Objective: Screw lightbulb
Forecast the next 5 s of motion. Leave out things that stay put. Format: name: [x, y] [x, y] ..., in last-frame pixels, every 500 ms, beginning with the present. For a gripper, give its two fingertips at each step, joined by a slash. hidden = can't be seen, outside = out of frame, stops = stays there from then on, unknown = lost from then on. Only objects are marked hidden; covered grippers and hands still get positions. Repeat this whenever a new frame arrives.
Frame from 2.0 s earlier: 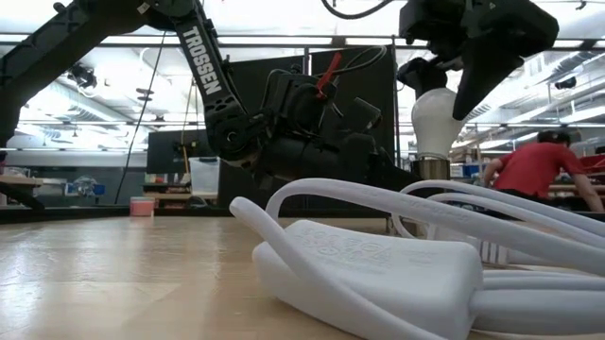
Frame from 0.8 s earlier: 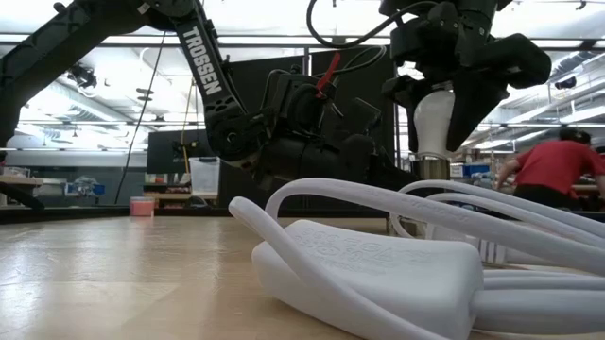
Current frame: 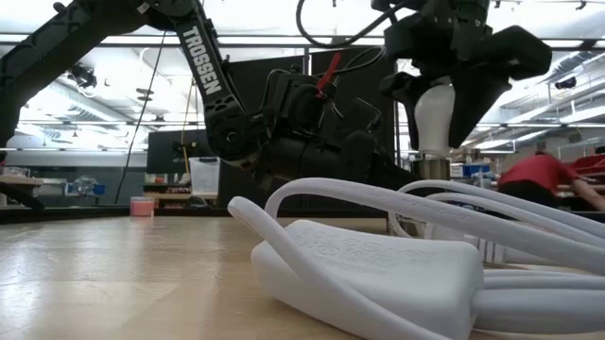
white light bulb: [438, 119] [427, 121] [424, 123] [422, 125] [420, 128] [419, 129] [419, 129] [424, 130] stops
white power cord with switch: [416, 263] [415, 263] [419, 261] [424, 259] [436, 255] [446, 252] stops
robot's left gripper: [436, 194]/[442, 192] [435, 195]/[442, 192] [435, 195]/[442, 192] [431, 195]/[440, 193] [423, 196]/[437, 195] stops
robot's right gripper: [458, 146]/[420, 149] [448, 153]/[412, 155] [442, 151]/[407, 153] [433, 151]/[412, 156] [417, 152]/[413, 159] [418, 156]/[412, 163] [412, 155]/[407, 164] [420, 149]/[414, 159] [413, 141]/[406, 152] [405, 127]/[400, 139] [419, 80]/[420, 90]

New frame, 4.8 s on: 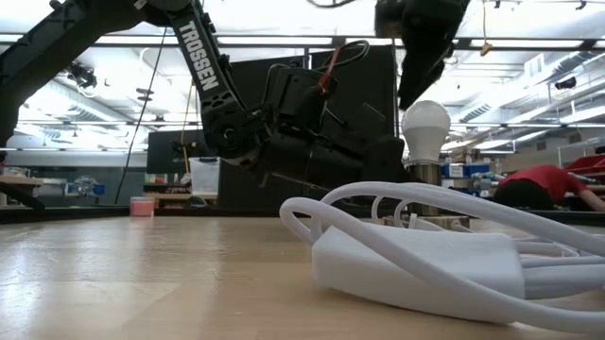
white light bulb: [425, 129] [425, 129] [425, 129] [425, 129] [425, 129] [421, 126] [410, 128] [423, 125] [429, 124] [425, 126] [423, 126]
robot's right gripper: [404, 94]/[404, 106] [448, 106]/[448, 116] [435, 140]/[436, 151] [406, 142]/[408, 153] [407, 152]/[408, 159] [408, 153]/[408, 158] [400, 165]/[402, 169] [410, 164]/[412, 165] [428, 164]/[424, 167] [435, 149]/[432, 157] [433, 157]/[432, 159]

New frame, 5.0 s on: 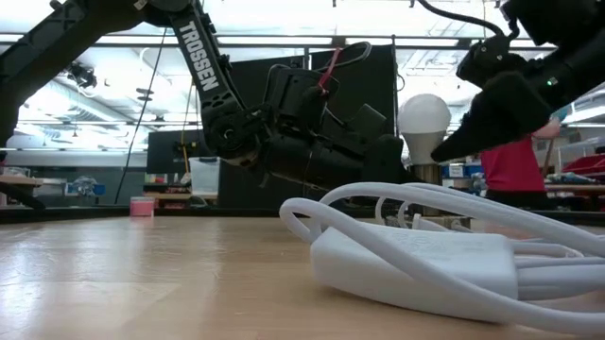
white light bulb: [423, 126] [423, 126] [423, 126] [422, 126] [422, 126] [421, 126] [420, 126] [417, 127] [415, 127] [409, 129] [409, 129]
robot's right gripper: [433, 157]/[432, 159] [438, 159]/[435, 164] [463, 172]/[455, 179] [442, 145]/[441, 154] [437, 136]/[438, 138] [444, 119]/[437, 124] [435, 139]/[422, 132] [425, 146]/[412, 142] [417, 143]/[406, 140] [418, 147]/[407, 144] [428, 168]/[418, 163]

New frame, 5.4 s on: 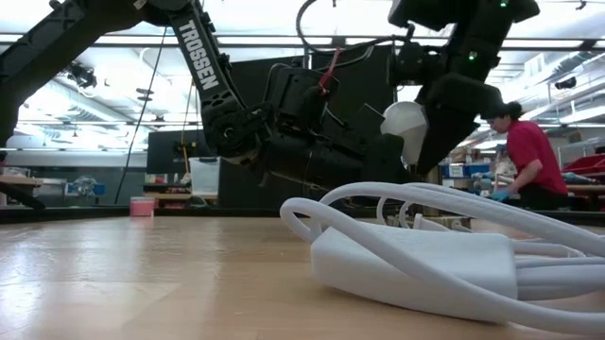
robot's right gripper: [422, 169]/[416, 164] [426, 176]/[424, 173] [422, 144]/[420, 146] [424, 145]/[422, 147] [424, 145]/[422, 147] [427, 147]/[425, 148] [441, 154]/[438, 153] [448, 156]/[445, 155] [448, 154]/[446, 155] [465, 182]/[465, 177] [442, 178]/[440, 177]

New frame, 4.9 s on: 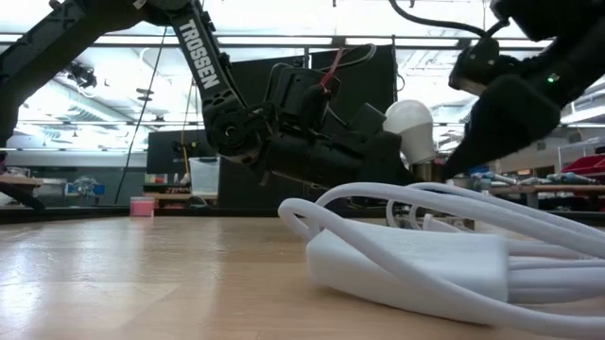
white light bulb: [411, 129] [416, 124] [416, 123] [416, 121] [416, 121] [416, 121] [417, 123] [418, 125] [421, 127] [433, 127] [430, 127]
white power cord with switch: [440, 257] [411, 263] [403, 266] [392, 268] [389, 269] [389, 269] [406, 264] [423, 259] [437, 255] stops
robot's left gripper: [428, 206]/[441, 203] [436, 213]/[444, 210] [435, 213]/[442, 209] [436, 215]/[441, 212] [437, 215]/[441, 212] [436, 217]/[441, 213] [430, 220]/[439, 217] [420, 216]/[435, 213] stops
robot's right gripper: [442, 175]/[441, 176] [452, 172]/[440, 172] [492, 159]/[474, 177] [466, 133]/[451, 153] [427, 137]/[413, 154] [400, 136]/[391, 153] [405, 143]/[401, 152] [407, 158]/[408, 161] [398, 166]/[401, 169] [415, 169]/[417, 173] [413, 161]/[413, 166]

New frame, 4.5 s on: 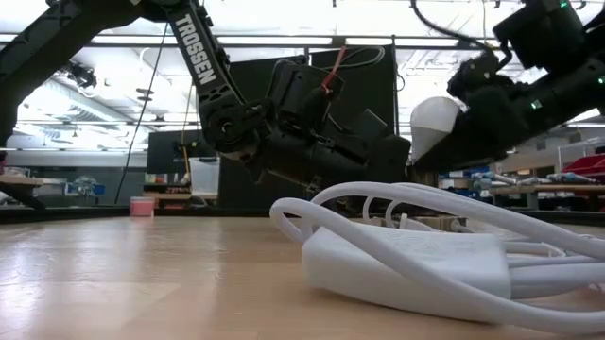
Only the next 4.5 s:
robot's right gripper: [415, 169]/[417, 173] [413, 161]/[413, 166] [411, 157]/[411, 161] [415, 161]/[414, 168] [422, 149]/[418, 156] [423, 150]/[418, 158] [443, 162]/[432, 168] [432, 143]/[423, 153] [433, 153]/[427, 158] [445, 169]/[440, 172]

